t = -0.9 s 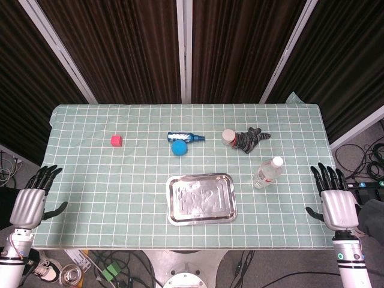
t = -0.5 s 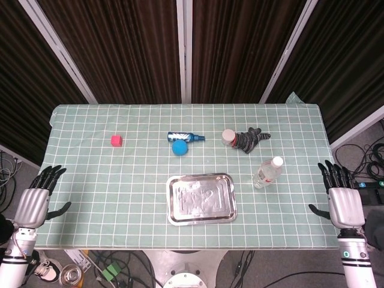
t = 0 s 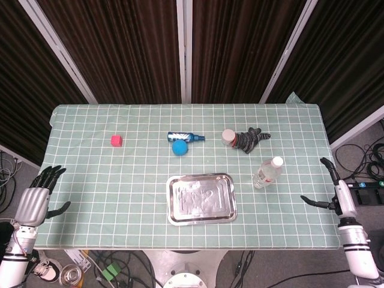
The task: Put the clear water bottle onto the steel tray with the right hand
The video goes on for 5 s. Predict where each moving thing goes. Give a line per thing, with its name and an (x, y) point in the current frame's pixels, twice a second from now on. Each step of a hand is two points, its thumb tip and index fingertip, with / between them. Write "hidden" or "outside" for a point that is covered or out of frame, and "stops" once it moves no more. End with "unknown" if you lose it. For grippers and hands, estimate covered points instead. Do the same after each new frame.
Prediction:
clear water bottle: (268, 173) (268, 173) (264, 171) (257, 164) (262, 160) (253, 167) (266, 165) (274, 163) (271, 163) (246, 172) (212, 182)
right robot hand: (301, 196)/(321, 160) (271, 184)/(281, 151) (250, 182)/(254, 153) (242, 174)/(245, 156) (246, 169)/(251, 157) (237, 176)/(240, 164) (249, 173)/(253, 162) (256, 171)/(261, 159) (254, 172)/(258, 160) (231, 182)/(235, 170) (200, 193)/(203, 174)

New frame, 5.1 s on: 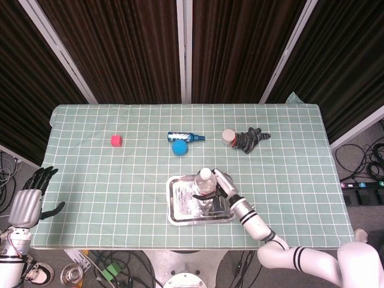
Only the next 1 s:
clear water bottle: (205, 184) (206, 194) (206, 196)
right robot hand: (193, 196)/(197, 175) (200, 208)/(197, 172) (252, 205)/(245, 168)

